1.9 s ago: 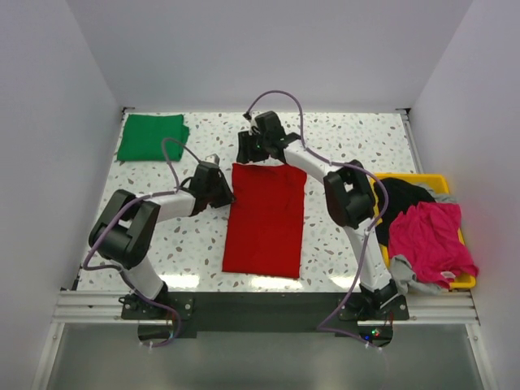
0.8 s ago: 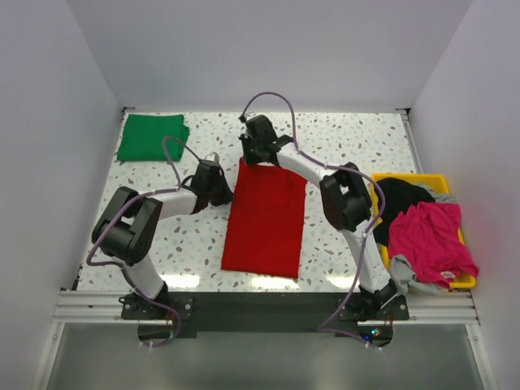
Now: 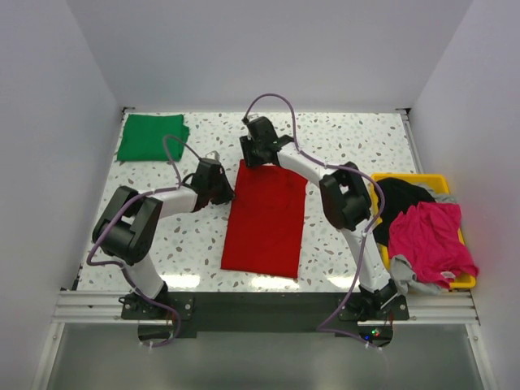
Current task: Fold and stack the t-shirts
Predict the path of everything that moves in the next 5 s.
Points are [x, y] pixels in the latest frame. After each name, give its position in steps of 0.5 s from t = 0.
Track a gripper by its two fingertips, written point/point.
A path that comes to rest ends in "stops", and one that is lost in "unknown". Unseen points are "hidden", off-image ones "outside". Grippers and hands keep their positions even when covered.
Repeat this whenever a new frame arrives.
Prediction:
robot's left gripper: [233, 196]/[235, 195] [232, 188]/[236, 186] [234, 184]/[238, 183] [234, 186]/[238, 185] [234, 188]/[238, 187] [234, 189]/[238, 188] [234, 190]/[238, 189] [235, 190]/[239, 188] [235, 190]/[239, 189] [230, 187]/[236, 185] [226, 204]/[232, 202]
robot's right gripper: [247, 162]/[255, 160] [272, 155]/[283, 154] [287, 177]/[298, 175] [288, 182]/[294, 181] [290, 181]/[291, 181] [289, 181]/[292, 180] [291, 181]/[291, 181] [299, 185]/[299, 185] [301, 197]/[301, 197] [299, 197]/[300, 197] [293, 180]/[296, 180]

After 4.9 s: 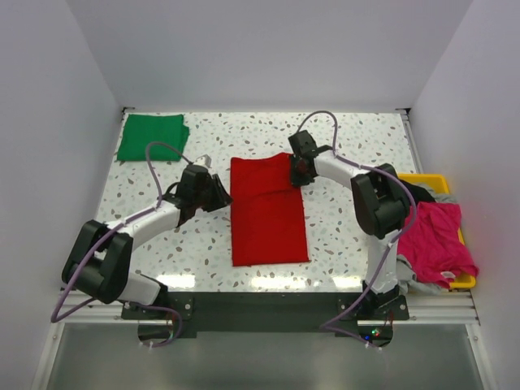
red t-shirt: [267, 211] [269, 208] [269, 208] [269, 208] [269, 208] [269, 208] [271, 209] [272, 223] [276, 224] [276, 218] [275, 205]
robot's left gripper: [226, 202]/[232, 200] [224, 216]/[232, 213] [225, 248]/[236, 246] [232, 259]/[242, 257] [237, 262]/[244, 260] [236, 261]/[243, 259] [240, 261]/[240, 261] [241, 279]/[241, 279] [246, 276]/[246, 276] [241, 235]/[241, 235] [240, 192]/[240, 192]
robot's right gripper: [295, 185]/[296, 185] [291, 178]/[306, 180] [309, 236]/[323, 240] [307, 243]/[319, 249] [305, 249]/[314, 254] [304, 252]/[309, 255] [308, 257]/[308, 257] [314, 269]/[314, 269] [323, 268]/[323, 268] [321, 244]/[321, 244] [310, 194]/[310, 194]

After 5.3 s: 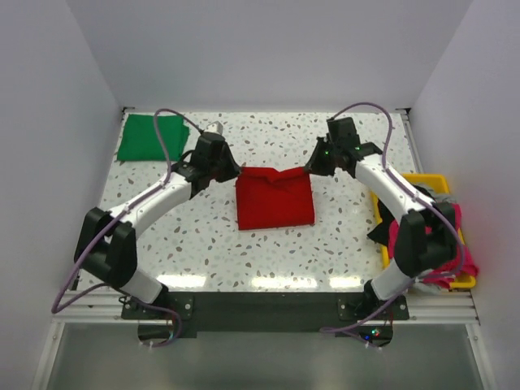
red t-shirt: [275, 198] [271, 190] [271, 190] [271, 190] [271, 190] [272, 188] [273, 186] [277, 187] [281, 189] stops
robot's left gripper: [240, 171]/[240, 171] [220, 164]/[233, 158] [231, 171]/[240, 167] [233, 168]/[241, 164] [236, 165]/[241, 163] [240, 165]/[240, 165] [242, 154]/[242, 154] [248, 165]/[250, 164] [237, 158]/[252, 154] [243, 172]/[259, 169] [245, 184]/[261, 181]
robot's right gripper: [305, 170]/[305, 170] [301, 157]/[312, 162] [289, 157]/[301, 159] [290, 158]/[300, 159] [290, 156]/[297, 157] [294, 158]/[294, 158] [305, 148]/[305, 148] [318, 169]/[318, 169] [313, 165]/[327, 168] [317, 178]/[331, 182] [318, 191]/[320, 192]

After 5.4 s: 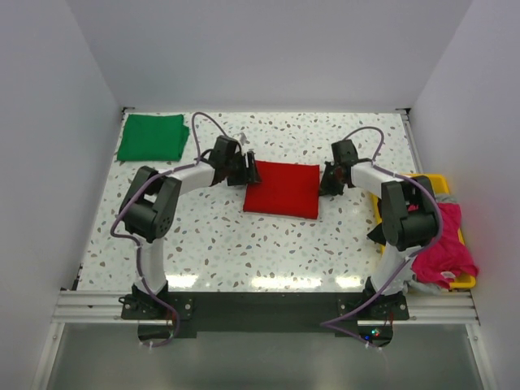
red t-shirt: [283, 189] [283, 189] [260, 177] [218, 152] [191, 136] [176, 126] [175, 122] [173, 119] [171, 119] [164, 125] [155, 132]
robot's left gripper: [247, 183]/[261, 181] [259, 182]/[260, 182] [237, 169]/[237, 169] [189, 135]/[190, 135] [168, 112]/[168, 112] [161, 101]/[162, 101] [160, 96]/[161, 96] [160, 94]/[160, 94] [159, 95]/[159, 95] [145, 102]/[145, 102] [126, 120]/[152, 121]
robot's right gripper: [320, 194]/[320, 194] [318, 191]/[323, 193] [310, 192]/[320, 195] [304, 207]/[314, 209] [304, 213]/[314, 214] stops

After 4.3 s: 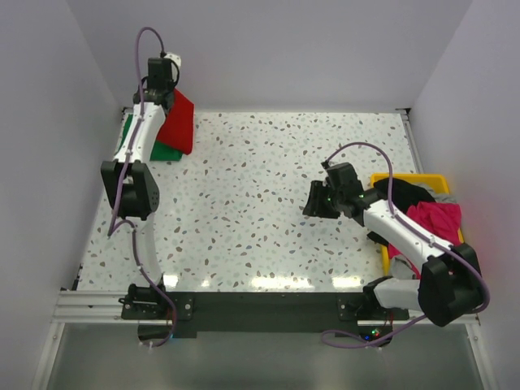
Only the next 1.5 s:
red t-shirt: [168, 121] [155, 132] stops
robot's left gripper: [154, 99]/[154, 99] [130, 119]/[145, 122] [133, 123]/[160, 118] [203, 169]/[230, 169]
robot's right gripper: [304, 212]/[314, 213] [304, 215]/[314, 216] [304, 209]/[316, 210] [309, 203]/[322, 204]

